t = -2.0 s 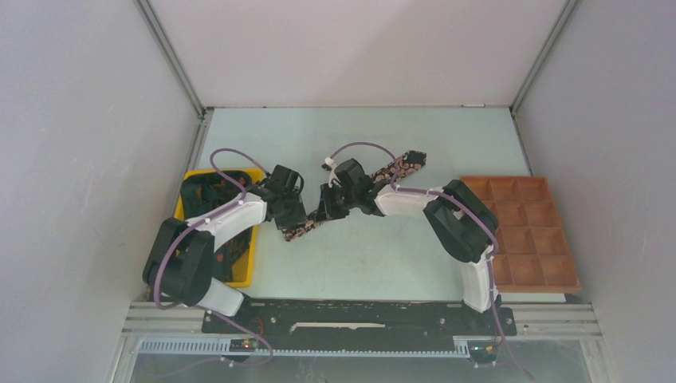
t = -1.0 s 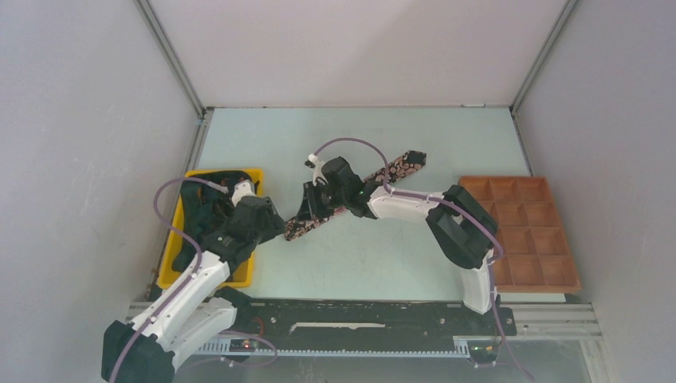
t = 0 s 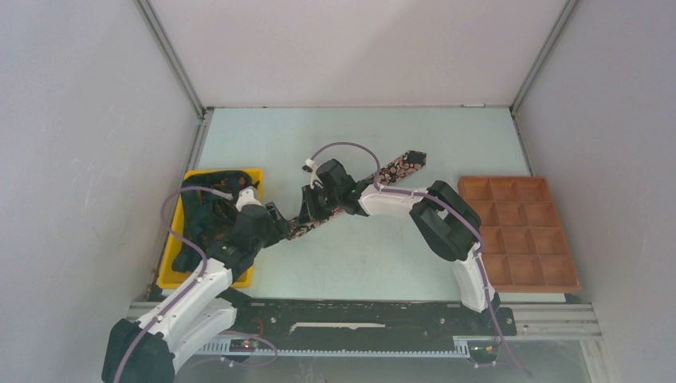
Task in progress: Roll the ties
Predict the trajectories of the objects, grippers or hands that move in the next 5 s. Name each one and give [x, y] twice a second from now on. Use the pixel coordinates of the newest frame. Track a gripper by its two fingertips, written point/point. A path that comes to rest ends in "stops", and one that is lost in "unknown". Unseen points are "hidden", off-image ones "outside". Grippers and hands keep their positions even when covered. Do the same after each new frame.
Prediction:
dark floral tie: [357, 196] [357, 196] [357, 196] [357, 196] [357, 196] [354, 196] [350, 198] [346, 199] stops
robot's left gripper: [273, 231]/[289, 223] [276, 231]/[292, 224] [280, 230]/[293, 223] [286, 230]/[296, 224] [294, 225]/[294, 225] [291, 229]/[291, 228] [288, 230]/[289, 229] [284, 227]/[285, 227] [283, 225]/[284, 225] [285, 224]/[285, 224] [292, 222]/[292, 222]
robot's right gripper: [298, 223]/[300, 222] [302, 224]/[304, 224] [303, 223]/[304, 223] [303, 223]/[304, 223] [303, 223]/[304, 223] [300, 225]/[303, 225] [301, 227]/[304, 226] [298, 232]/[299, 232] [290, 233]/[292, 232] [288, 233]/[289, 233] [294, 232]/[295, 231]

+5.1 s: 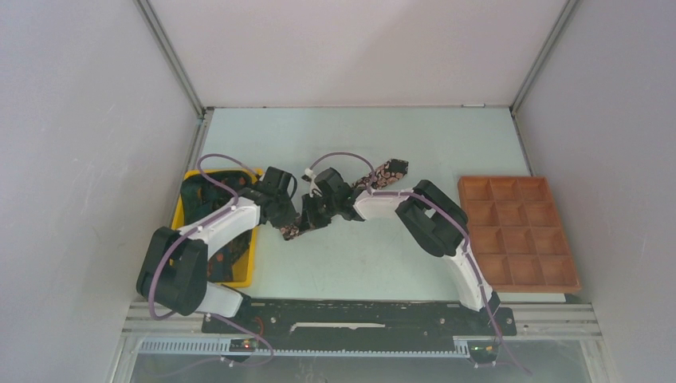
robot's left gripper: [294, 221]/[294, 221] [294, 222]/[300, 219] [282, 215]/[305, 204] [265, 231]/[288, 220] [264, 237]/[286, 226] [266, 234]/[286, 224] [273, 232]/[290, 222] [279, 230]/[292, 222] [282, 231]/[294, 222] [284, 229]/[295, 219] [289, 225]/[291, 223]
robot's right gripper: [299, 230]/[300, 230] [315, 223]/[316, 223] [313, 218]/[314, 218] [303, 216]/[309, 215] [298, 219]/[301, 218] stops

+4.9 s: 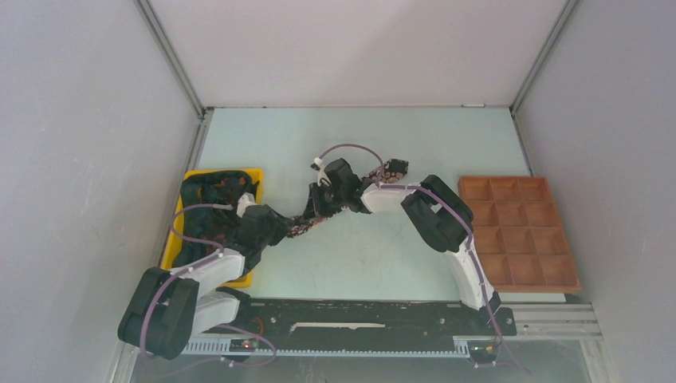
robot's left gripper: [287, 227]/[293, 221] [288, 226]/[290, 223] [286, 228]/[288, 226] [280, 229]/[283, 227] [277, 228]/[279, 227] [275, 225]/[278, 223] [276, 224]/[280, 223] [279, 223]/[283, 222] [282, 222]/[286, 221] [287, 221]/[293, 220] [285, 220]/[302, 217]
robot's right gripper: [302, 220]/[304, 220] [305, 216]/[308, 216] [315, 214]/[319, 214] [310, 217]/[313, 217] [292, 225]/[294, 225] [287, 229]/[288, 229] [286, 231]/[287, 230] [303, 227]/[304, 226] [320, 214]/[321, 214] [326, 209]/[327, 209] [328, 208]/[329, 208]

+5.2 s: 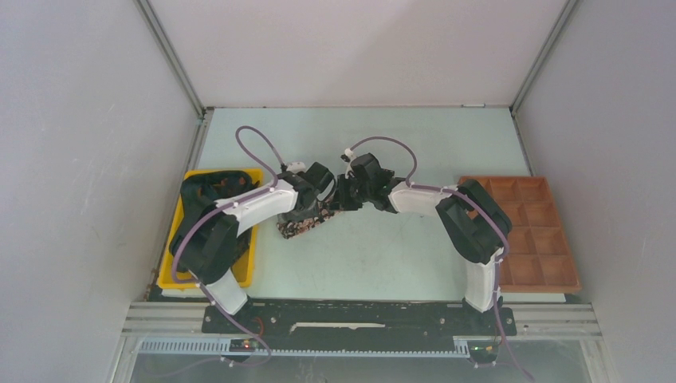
robot's left gripper: [286, 219]/[306, 215] [294, 218]/[313, 213] [300, 217]/[319, 211] [285, 205]/[305, 198] [267, 214]/[286, 207] [265, 233]/[286, 224] [268, 235]/[287, 225] [271, 231]/[289, 221] [276, 231]/[291, 221] [285, 227]/[296, 218] [292, 225]/[293, 223]
robot's right gripper: [329, 208]/[329, 208] [332, 206]/[332, 207] [333, 208]/[333, 208] [324, 211]/[324, 211] [314, 235]/[315, 234] [300, 214]/[306, 212] [302, 218]/[306, 218] stops

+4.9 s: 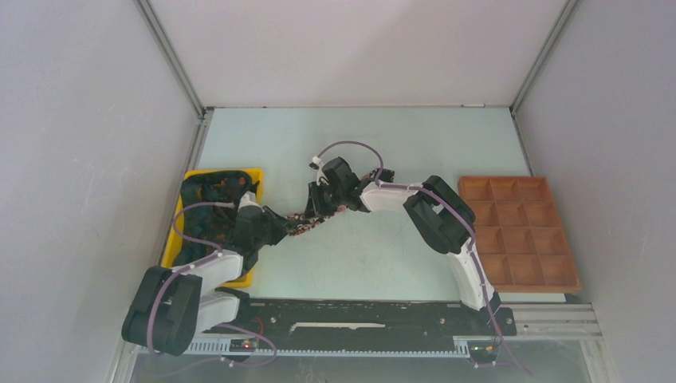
dark floral tie: [335, 205] [334, 206] [331, 208] [331, 211] [333, 214] [334, 215] [335, 217] [334, 221] [333, 224] [330, 226] [325, 226]
robot's left gripper: [291, 225]/[294, 223] [288, 224]/[289, 223] [280, 225]/[282, 224] [284, 224]/[286, 224] [291, 223]/[294, 222] [285, 224]/[287, 223] [285, 223]/[287, 223] [287, 226]/[289, 226] [282, 223]/[284, 223] [280, 225]/[282, 225] [275, 227]/[277, 227]
robot's right gripper: [305, 217]/[306, 217] [307, 209]/[311, 209] [307, 200]/[310, 199] [328, 200]/[330, 200] [341, 209]/[343, 209] [334, 194]/[337, 194] [347, 204]/[350, 204] [348, 208]/[351, 209] [301, 225]/[304, 225] [290, 232]/[292, 232] [291, 232]/[293, 232]

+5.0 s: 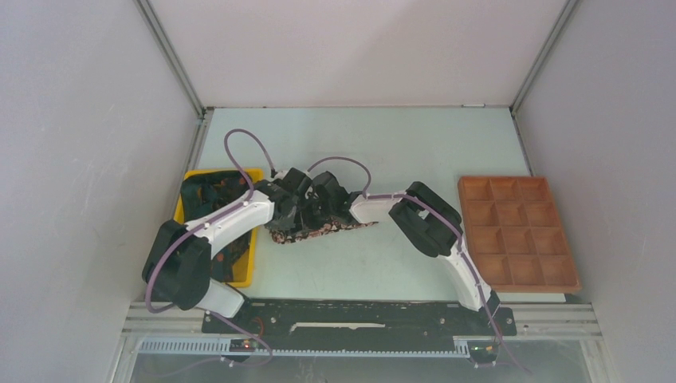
dark floral tie: [325, 226] [322, 226] [323, 225] [324, 224] [324, 223] [324, 223] [324, 223] [324, 223] [325, 223] [346, 215] [346, 215]
robot's left gripper: [275, 226]/[277, 227] [274, 227]/[277, 227] [279, 228]/[281, 229] [287, 230]/[293, 232] [288, 222]/[309, 227] [272, 224]/[299, 225] [268, 230]/[294, 228] [266, 233]/[292, 230] [264, 231]/[289, 228] [264, 229]/[287, 223] [273, 230]/[296, 222]
robot's right gripper: [290, 232]/[292, 232] [334, 198]/[336, 199] [360, 191]/[362, 192] [363, 190]/[365, 191] [359, 194]/[361, 195] [360, 207]/[372, 209] [370, 211]/[390, 209] [368, 213]/[379, 210] [372, 211]/[373, 211] [394, 201]/[402, 200] [352, 197]/[365, 195]

